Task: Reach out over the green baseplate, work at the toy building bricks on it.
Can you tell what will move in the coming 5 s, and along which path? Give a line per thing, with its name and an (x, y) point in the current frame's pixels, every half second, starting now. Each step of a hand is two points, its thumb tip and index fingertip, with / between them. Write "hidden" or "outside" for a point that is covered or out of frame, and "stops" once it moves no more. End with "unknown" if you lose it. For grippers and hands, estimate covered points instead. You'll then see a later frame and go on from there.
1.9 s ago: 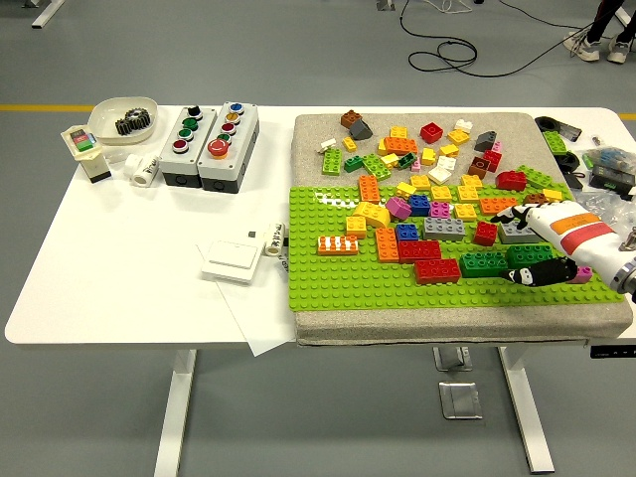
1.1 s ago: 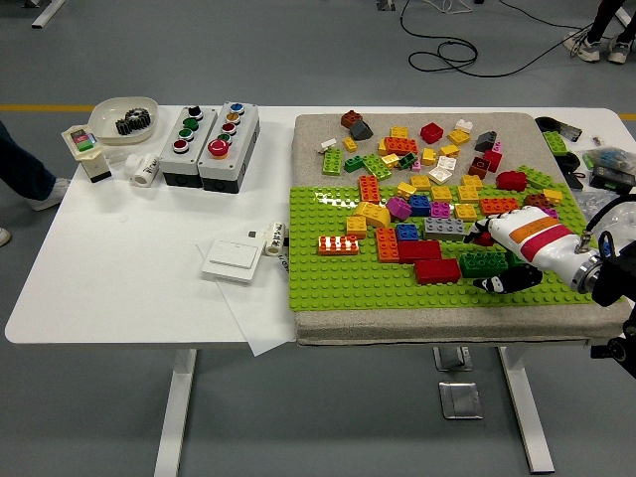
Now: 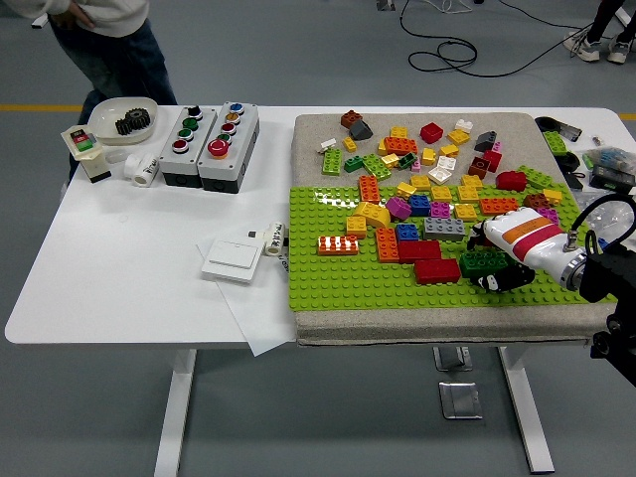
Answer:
dark green 2x4 brick: (484, 263) (484, 263) (484, 265) (485, 266) (485, 267) (485, 273) (485, 282) (481, 288) (475, 293) (477, 292) (472, 294)
white five-fingered robot hand: (471, 280)/(469, 248) (472, 280)/(471, 251) (472, 281)/(472, 253) (472, 281)/(474, 253) (472, 281)/(474, 255) (470, 285)/(476, 261) (474, 292)/(479, 267) (471, 299)/(474, 274) (464, 305)/(465, 278) (465, 305)/(466, 278) (458, 306)/(461, 280)
human hand on the left: (81, 12)/(93, 27) (164, 13)/(170, 26) (203, 21)/(200, 28) (234, 52)/(227, 59) (275, 81)/(267, 86) (334, 107)/(333, 118) (429, 236)/(440, 274) (424, 238)/(434, 278) (382, 116)/(374, 137) (267, 70)/(268, 75) outside
human hand on the right: outside outside outside outside (369, 44)/(375, 42) (435, 82)/(438, 89) (452, 69)/(456, 74) outside outside outside outside

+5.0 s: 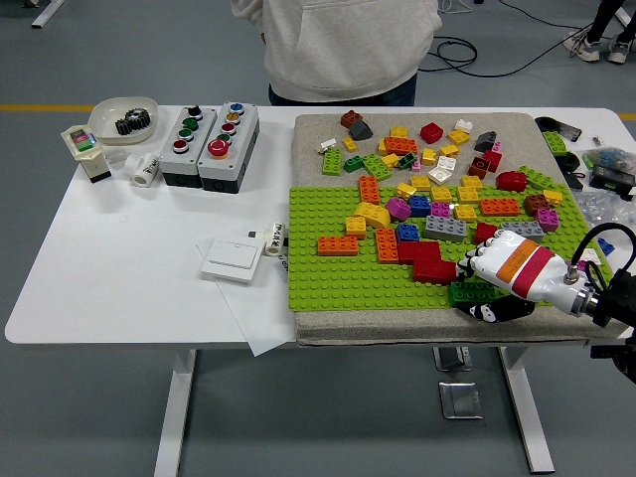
white five-fingered robot hand: (458, 306)/(461, 280) (460, 306)/(463, 279) (462, 305)/(462, 277) (467, 310)/(459, 276) (467, 309)/(453, 263) (468, 314)/(454, 251) (471, 331)/(467, 281) (469, 339)/(463, 295) (468, 344)/(463, 302) (465, 348)/(460, 308) (464, 349)/(461, 311)
human hand on the right: outside outside outside outside outside outside outside outside outside (455, 68)/(453, 81) (468, 131)/(511, 145)

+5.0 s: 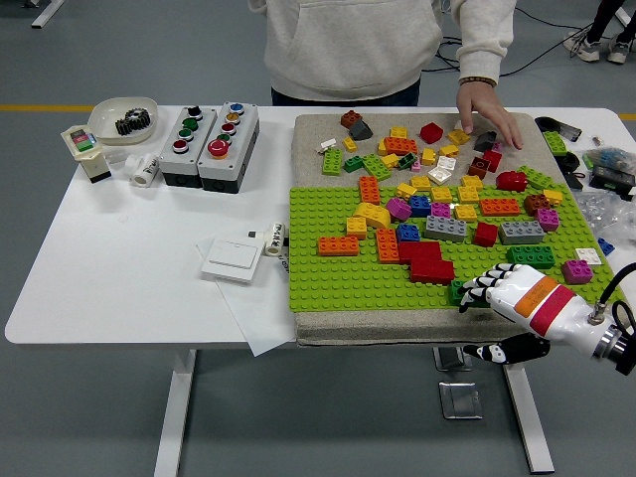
white five-fingered robot hand: (464, 349)/(461, 311) (463, 353)/(460, 315) (462, 349)/(459, 310) (466, 326)/(464, 287) (489, 274)/(494, 237) (517, 254)/(524, 219) (555, 265)/(559, 230) (577, 278)/(580, 244) (578, 285)/(580, 250) (577, 286)/(578, 251) (576, 286)/(580, 256)

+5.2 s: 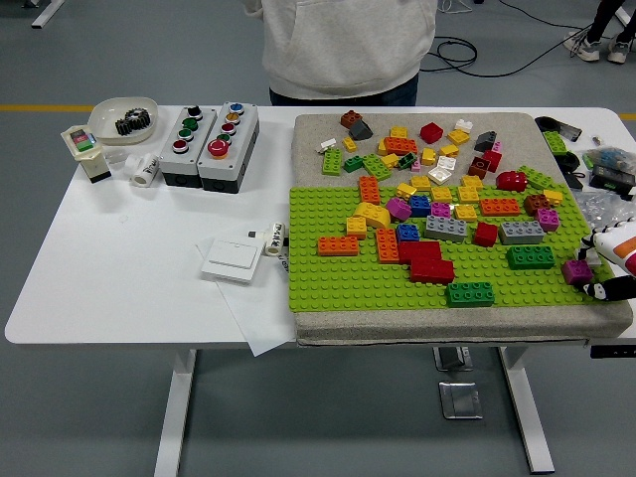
magenta 2x2 brick: (577, 271) (575, 270) (572, 268) (572, 265) (571, 258) (521, 261) (489, 277) (479, 284) stops
white five-fingered robot hand: (575, 286)/(580, 258) (574, 284)/(578, 258) (569, 282)/(575, 256) (569, 279)/(575, 254) (568, 271)/(575, 246) (521, 277)/(523, 249) (490, 292)/(490, 264) (482, 300)/(479, 271) stops
human hand on the right: outside outside outside outside outside outside (435, 77)/(424, 81) outside (501, 109)/(522, 128) (525, 143)/(556, 171) (522, 146)/(551, 177)

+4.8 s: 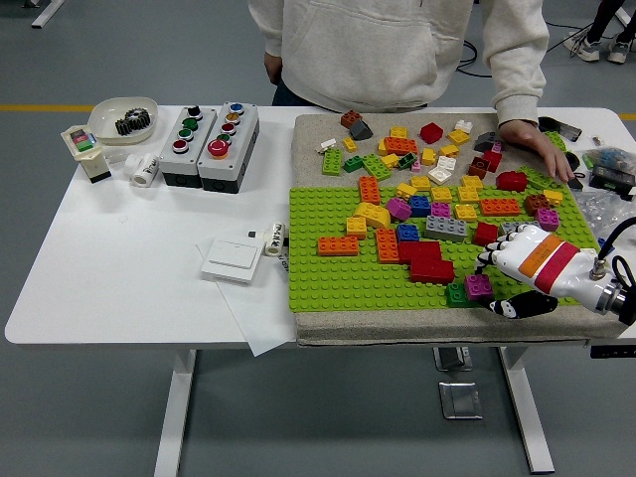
white five-fingered robot hand: (481, 302)/(478, 273) (479, 301)/(476, 272) (477, 303)/(474, 274) (478, 303)/(474, 274) (479, 302)/(472, 273) (479, 302)/(470, 272) (479, 306)/(461, 264) (483, 297)/(461, 237) (487, 307)/(470, 254) (486, 328)/(473, 285) (482, 335)/(471, 297)

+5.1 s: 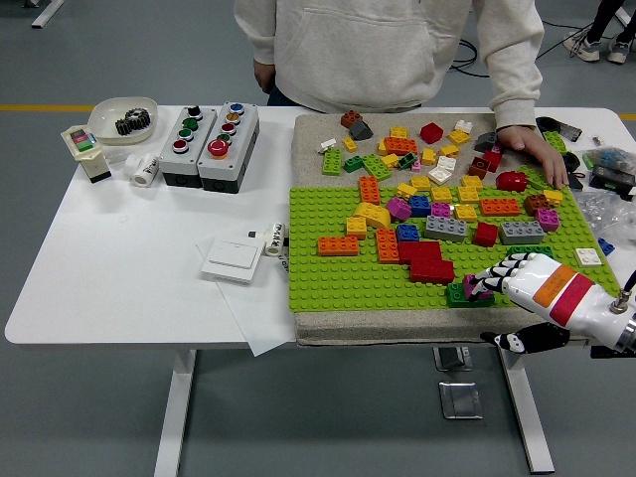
white five-fingered robot hand: (481, 336)/(471, 298) (480, 336)/(470, 300) (475, 339)/(466, 305) (472, 340)/(463, 307) (473, 341)/(464, 308) (476, 340)/(468, 307) (474, 332)/(466, 298) (483, 268)/(480, 231) (494, 217)/(497, 165) (514, 173)/(533, 121) (539, 121)/(566, 100)
human hand on the left: (270, 87)/(267, 93) (270, 87)/(267, 93) (270, 88)/(267, 94) (270, 88)/(267, 94) (270, 88)/(267, 94) (270, 88)/(267, 94) (270, 88)/(267, 94) (266, 86)/(264, 92) (254, 79)/(252, 83) outside outside
human hand on the right: (520, 149)/(550, 183) (520, 149)/(550, 183) (520, 149)/(550, 183) (520, 149)/(550, 183) (520, 149)/(550, 183) (521, 149)/(552, 183) (520, 149)/(551, 183) (518, 148)/(550, 181) (483, 122)/(516, 155) (338, 16)/(381, 54) outside

